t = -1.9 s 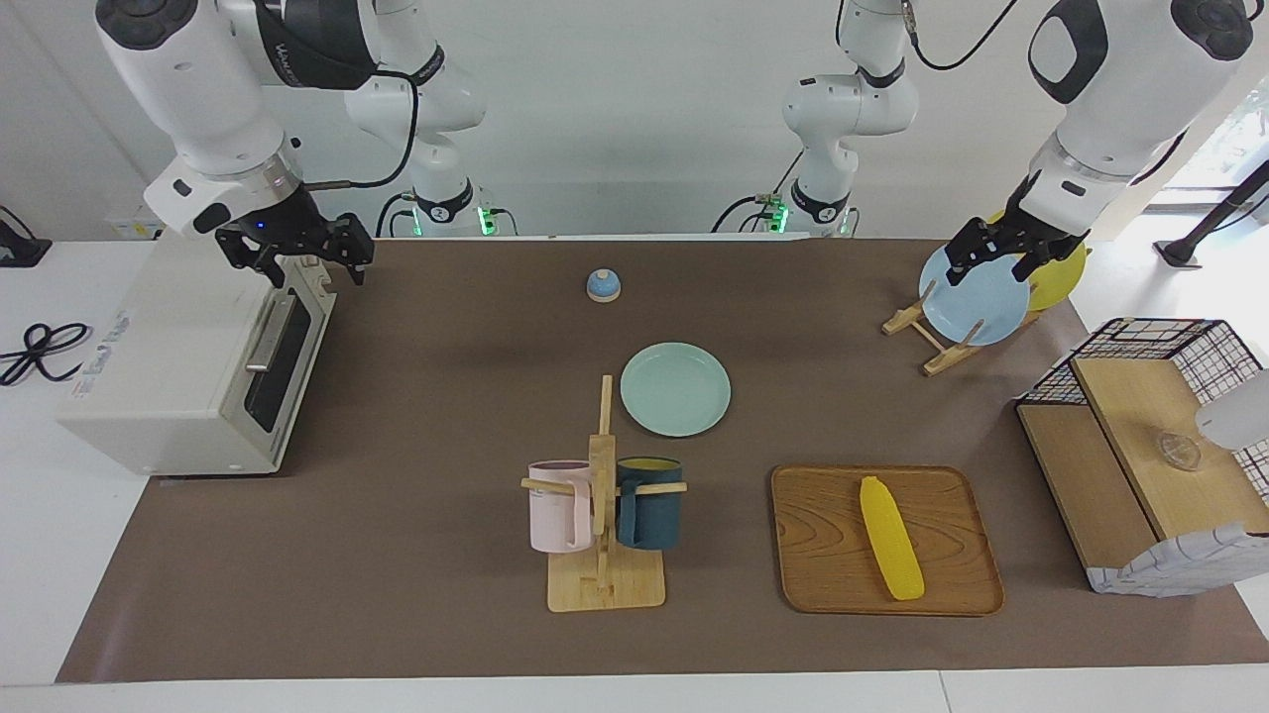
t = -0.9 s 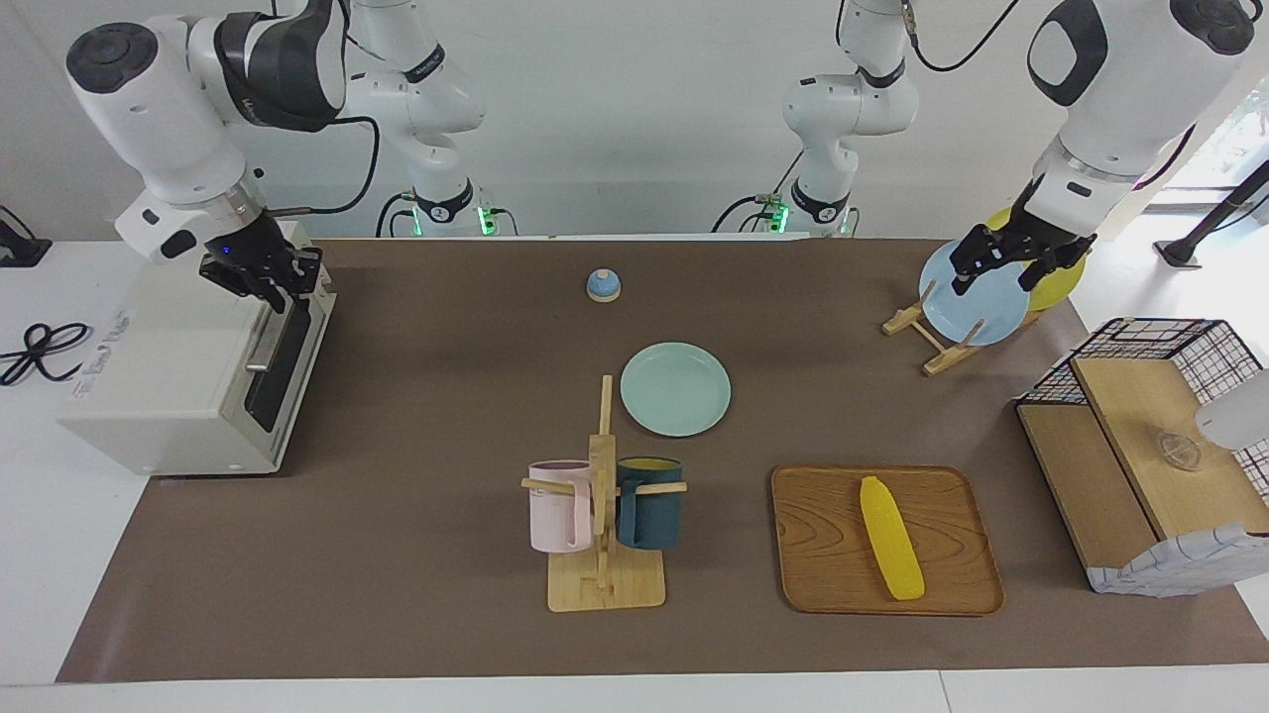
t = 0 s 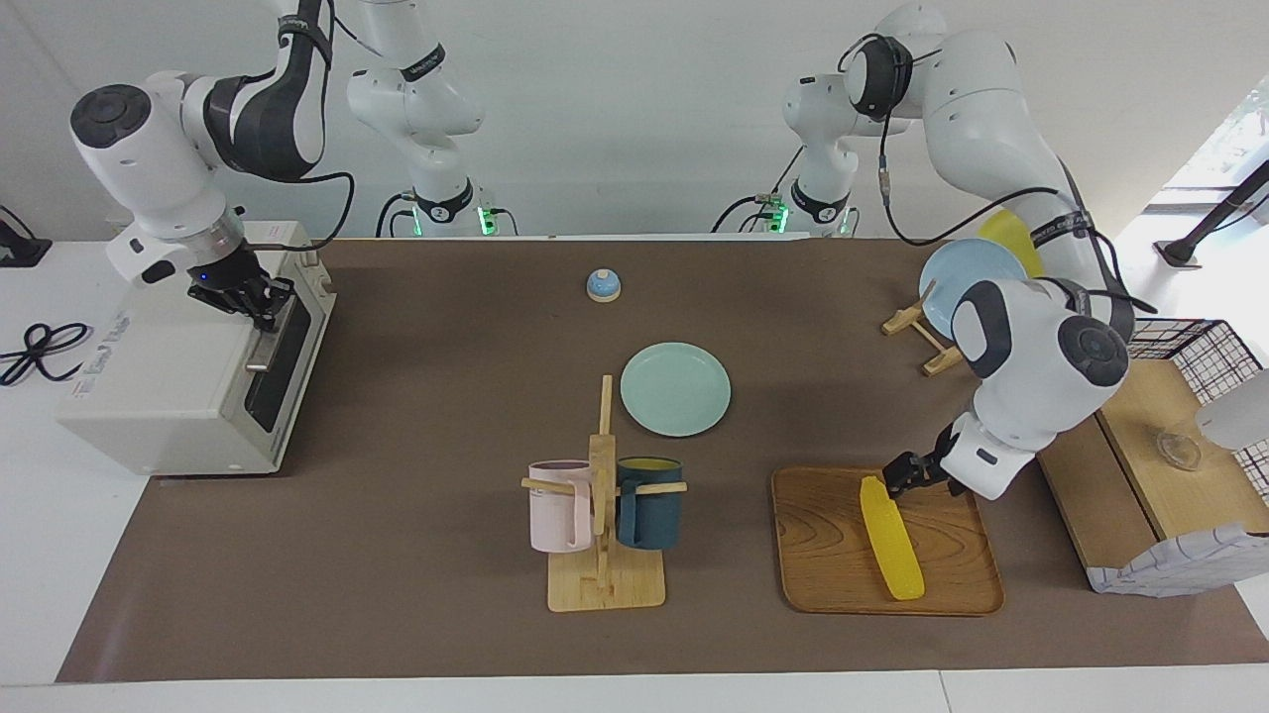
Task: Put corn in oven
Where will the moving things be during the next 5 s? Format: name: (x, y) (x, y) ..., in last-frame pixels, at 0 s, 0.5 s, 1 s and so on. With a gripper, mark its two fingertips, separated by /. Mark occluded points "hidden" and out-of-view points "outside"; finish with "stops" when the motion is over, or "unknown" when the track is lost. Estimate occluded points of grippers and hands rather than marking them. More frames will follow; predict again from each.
yellow corn cob: (890, 537) (890, 537) (890, 537) (840, 483) (712, 399) (683, 384) (673, 382) (672, 382) (672, 382) (672, 382) (669, 372)
oven door with glass window: (288, 364) (288, 364) (297, 364) (328, 375) (342, 385) stops
robot's left gripper: (896, 496)/(954, 492) (874, 538)/(930, 535) (874, 544)/(906, 542) (833, 504)/(864, 497) (689, 389)/(721, 386) (662, 381)/(691, 380) (655, 383)/(689, 381) (782, 386)/(837, 378) (934, 344)/(996, 337) (960, 288)/(1021, 282) (952, 295)/(1013, 290)
robot's right gripper: (266, 326)/(266, 326) (268, 327)/(268, 327) (306, 339)/(306, 339) (375, 386)/(376, 386) (394, 403)/(395, 403) (415, 410)/(416, 410) (472, 404)/(493, 403) (537, 381)/(575, 381) (695, 363)/(731, 364) (705, 373)/(737, 370) (712, 372)/(727, 370)

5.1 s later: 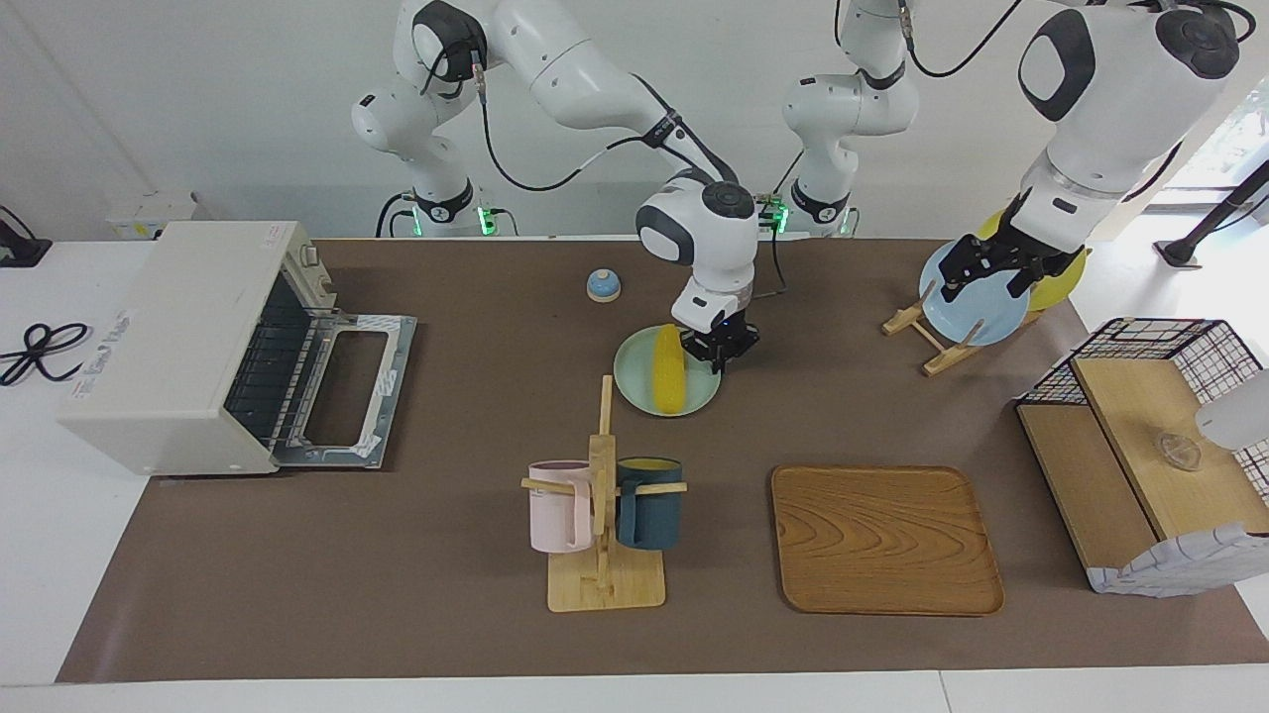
yellow corn cob: (668, 368) (619, 364) (502, 364) (356, 371) (272, 377) (265, 378) (264, 378) (267, 378) stops
pale green plate: (666, 370) (625, 368) (508, 365) (366, 367) (286, 373) stops
robot's right gripper: (715, 373)/(720, 373) (680, 362)/(681, 362) (578, 363)/(580, 363) (416, 365)/(417, 365) (336, 369)/(337, 369) (323, 371)/(324, 371) (325, 375)/(327, 376) (315, 372)/(338, 374) (323, 363)/(347, 365) (408, 390)/(409, 390) (420, 403)/(420, 403)

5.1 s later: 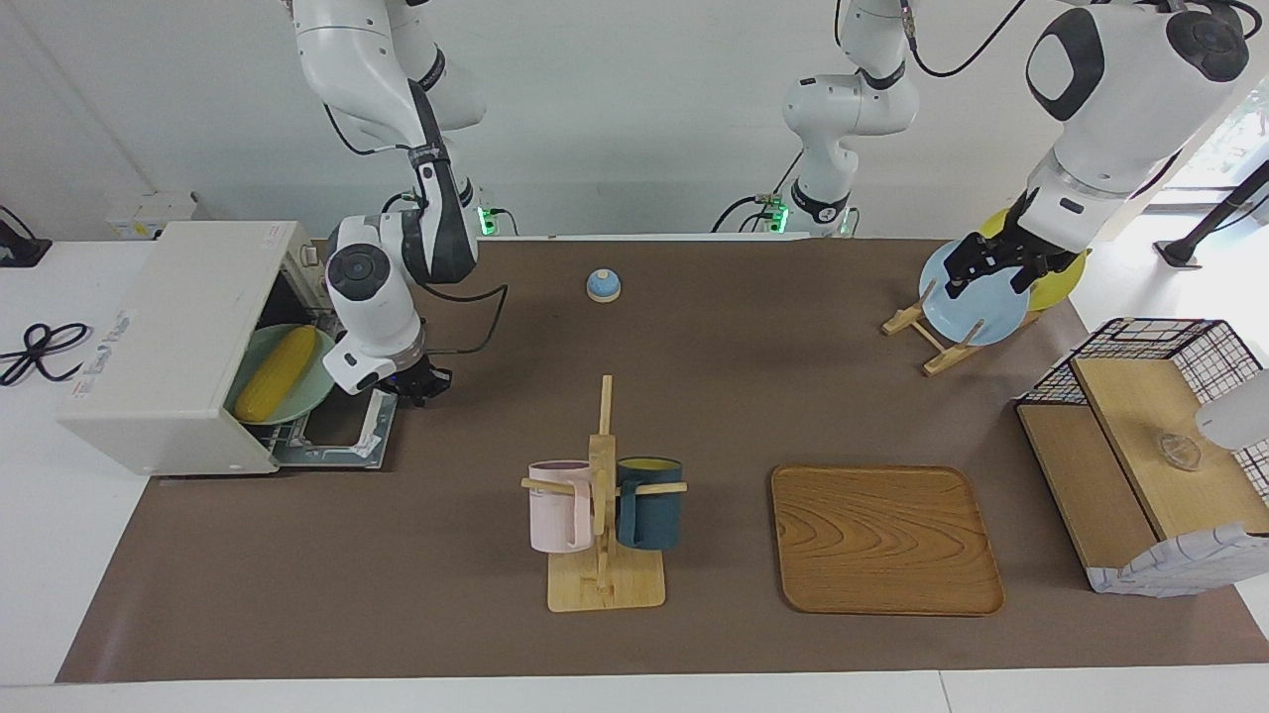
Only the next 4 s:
pale green plate: (282, 374) (281, 374) (268, 374) (256, 374) stops
oven door with glass window: (347, 390) (346, 390) (322, 378) (299, 366) (288, 364) stops
robot's right gripper: (419, 404)/(419, 404) (401, 406)/(402, 406) (386, 390)/(387, 390) (319, 354)/(320, 354) (270, 341)/(271, 341) (276, 320)/(281, 320) (297, 319)/(343, 313) (303, 298)/(373, 290) (298, 283)/(369, 276)

